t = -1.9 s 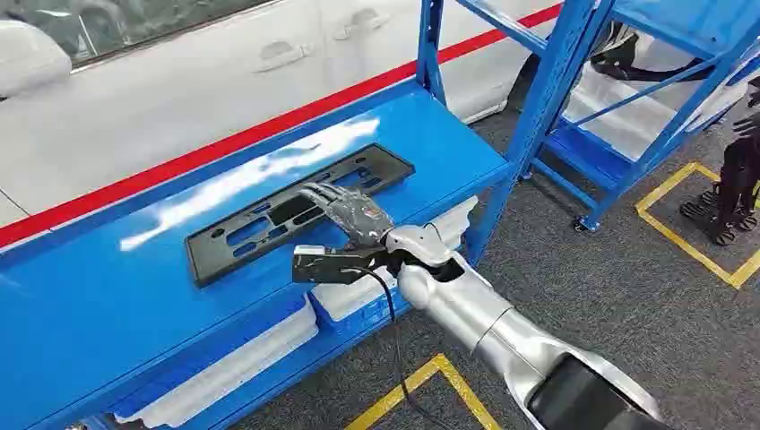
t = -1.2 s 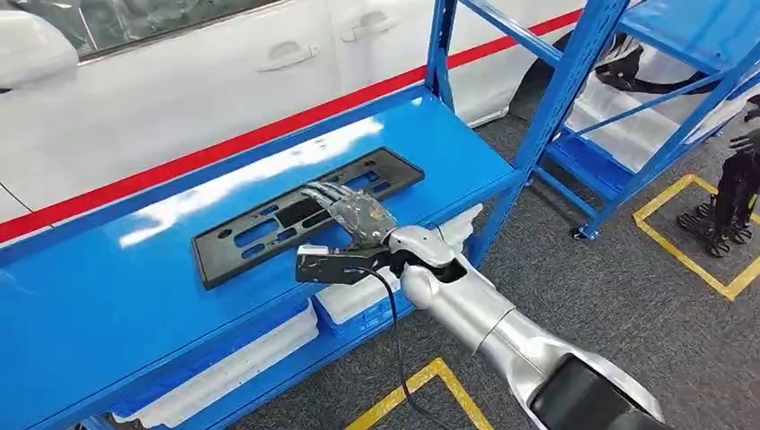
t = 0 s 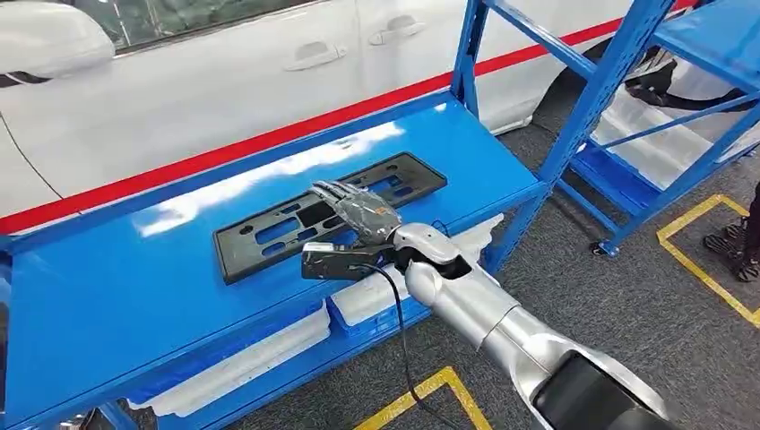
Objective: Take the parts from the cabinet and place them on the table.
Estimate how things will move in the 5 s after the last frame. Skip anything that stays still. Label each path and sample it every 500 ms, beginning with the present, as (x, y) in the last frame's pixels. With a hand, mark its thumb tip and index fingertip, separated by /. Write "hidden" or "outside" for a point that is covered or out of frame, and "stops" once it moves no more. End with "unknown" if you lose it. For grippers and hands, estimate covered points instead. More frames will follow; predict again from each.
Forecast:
black license plate holder: (328, 214) (336, 211) (345, 210) (354, 209) (356, 209) (356, 209) (357, 211) (360, 217) (362, 223) stops
right robot hand: (325, 247)/(310, 189) (327, 247)/(311, 189) (330, 251)/(320, 196) (333, 255)/(328, 204) (333, 246)/(334, 193) (336, 240)/(341, 185) (343, 243)/(350, 191) (350, 247)/(353, 203) (357, 251)/(357, 214) (361, 253)/(359, 221) (365, 249)/(360, 217)

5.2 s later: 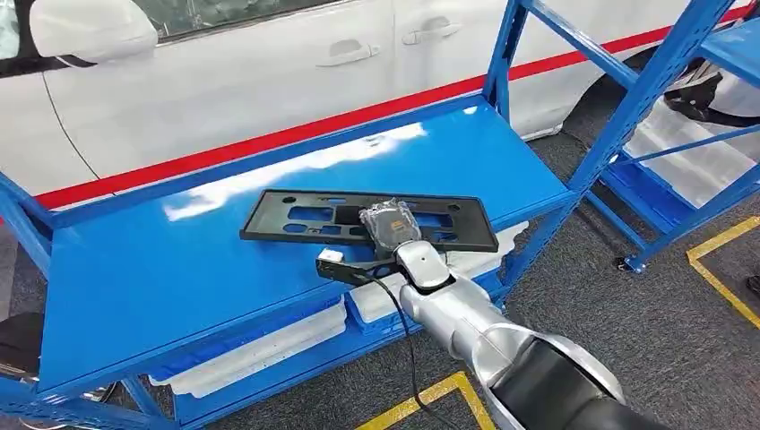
black license plate holder: (369, 220) (360, 197) (345, 176) (346, 171) (354, 168) (364, 166) (369, 165) (376, 165) (384, 167) (395, 170) (408, 172)
right robot hand: (367, 247)/(361, 215) (359, 226)/(348, 196) (352, 213)/(330, 178) (357, 207)/(334, 173) (364, 204)/(343, 170) (372, 203)/(352, 168) (377, 201)/(357, 166) (385, 200)/(365, 166) (393, 201)/(374, 167) (402, 204)/(384, 170) (413, 206)/(398, 172)

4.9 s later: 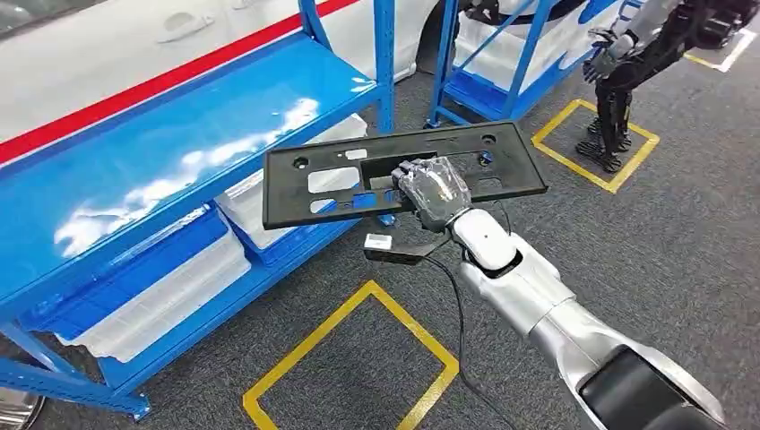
black license plate holder: (404, 173) (427, 167) (456, 167) (487, 173) (508, 177) (529, 182) (536, 175) (533, 159) (529, 147) (525, 140) (521, 133)
right robot hand: (408, 207)/(393, 173) (433, 202)/(417, 167) (460, 203)/(445, 167) (488, 209)/(477, 173) (507, 213)/(497, 177) (526, 219)/(518, 182) (532, 212)/(524, 175) (529, 197)/(522, 159) (526, 185)/(519, 147) (523, 178)/(516, 139) (520, 171)/(513, 131)

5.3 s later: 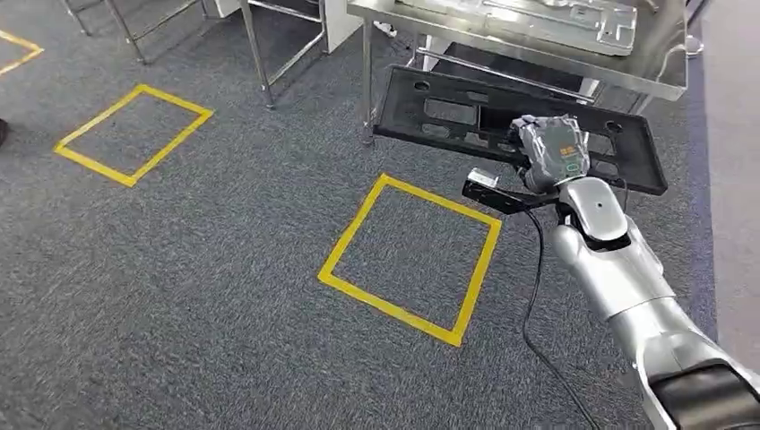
black license plate holder: (519, 128) (519, 105) (505, 102) (501, 101) (496, 99) (492, 99) (490, 103) (462, 110) (427, 114) (407, 108) (446, 102)
right robot hand: (518, 166)/(511, 126) (512, 139)/(503, 100) (498, 137)/(487, 96) (494, 135)/(483, 95) (490, 134)/(480, 94) (486, 133)/(475, 93) (484, 137)/(473, 98) (458, 143)/(447, 106) (426, 146)/(413, 109) (408, 141)/(394, 104) (444, 135)/(430, 98)

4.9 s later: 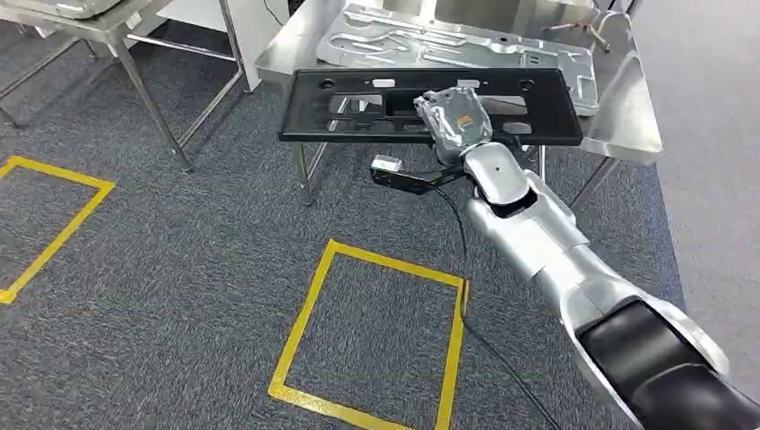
black license plate holder: (430, 106) (499, 91) (521, 95) (529, 104) (488, 111) (454, 123) (426, 139) (414, 150) (433, 176) (446, 196) (443, 201)
right robot hand: (430, 139)/(414, 102) (492, 123)/(480, 85) (509, 125)/(500, 88) (516, 135)/(507, 98) (481, 143)/(469, 106) (450, 155)/(436, 118) (424, 171)/(409, 135) (412, 182)/(397, 146) (429, 207)/(419, 171) (437, 229)/(437, 184) (428, 238)/(438, 183)

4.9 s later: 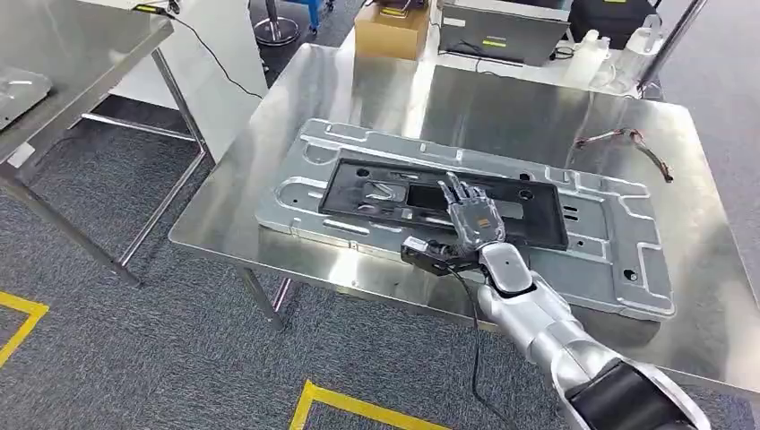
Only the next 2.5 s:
black license plate holder: (443, 201) (443, 201) (445, 197) (445, 197) (450, 196) (437, 182)
right robot hand: (430, 238)/(439, 182) (419, 241)/(432, 189) (401, 238)/(414, 175) (348, 215)/(360, 135) (342, 213)/(354, 131) (358, 211)/(369, 129)

